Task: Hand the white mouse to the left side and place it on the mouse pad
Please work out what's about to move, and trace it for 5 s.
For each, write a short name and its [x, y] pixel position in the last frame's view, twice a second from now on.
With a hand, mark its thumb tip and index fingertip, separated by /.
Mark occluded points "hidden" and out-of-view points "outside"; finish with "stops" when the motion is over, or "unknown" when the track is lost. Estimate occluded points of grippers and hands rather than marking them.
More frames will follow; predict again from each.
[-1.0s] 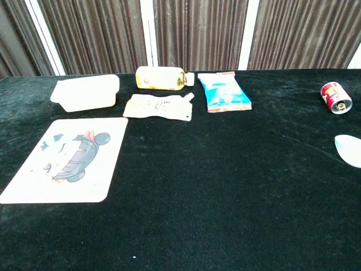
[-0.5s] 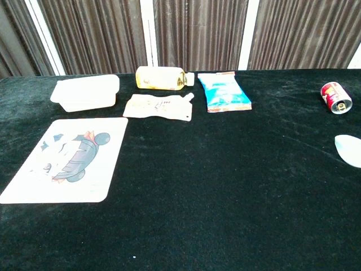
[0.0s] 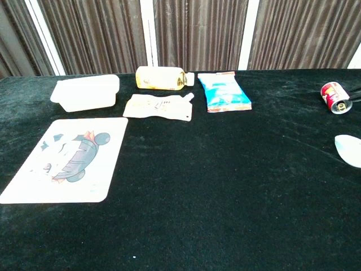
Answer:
white computer mouse: [353, 151] [353, 151] [354, 151] [348, 148] [305, 136] [224, 145] [190, 169] [187, 176] stops
left robot hand: outside outside outside outside outside outside outside outside outside [76, 160]/[138, 107] [139, 176]/[206, 151]
right robot hand: [360, 121]/[346, 100] [360, 142]/[309, 130] [360, 148]/[314, 138] [357, 153]/[327, 143] [326, 145]/[288, 135] [244, 150]/[206, 149] [216, 168]/[170, 166] [259, 135]/[190, 123] [359, 61]/[305, 33] outside outside

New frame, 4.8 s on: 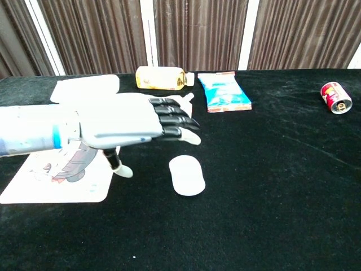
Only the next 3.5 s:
white computer mouse: [187, 176] [187, 176] [183, 177] [123, 162] [64, 152] [38, 154] [53, 159] [59, 161]
left robot hand: [131, 174]/[199, 142] [152, 178]/[217, 164] [166, 186]/[203, 184] [104, 167]/[149, 172] [46, 157]/[88, 162] [21, 160]/[55, 161] [33, 151]/[77, 147] [32, 128]/[92, 109]

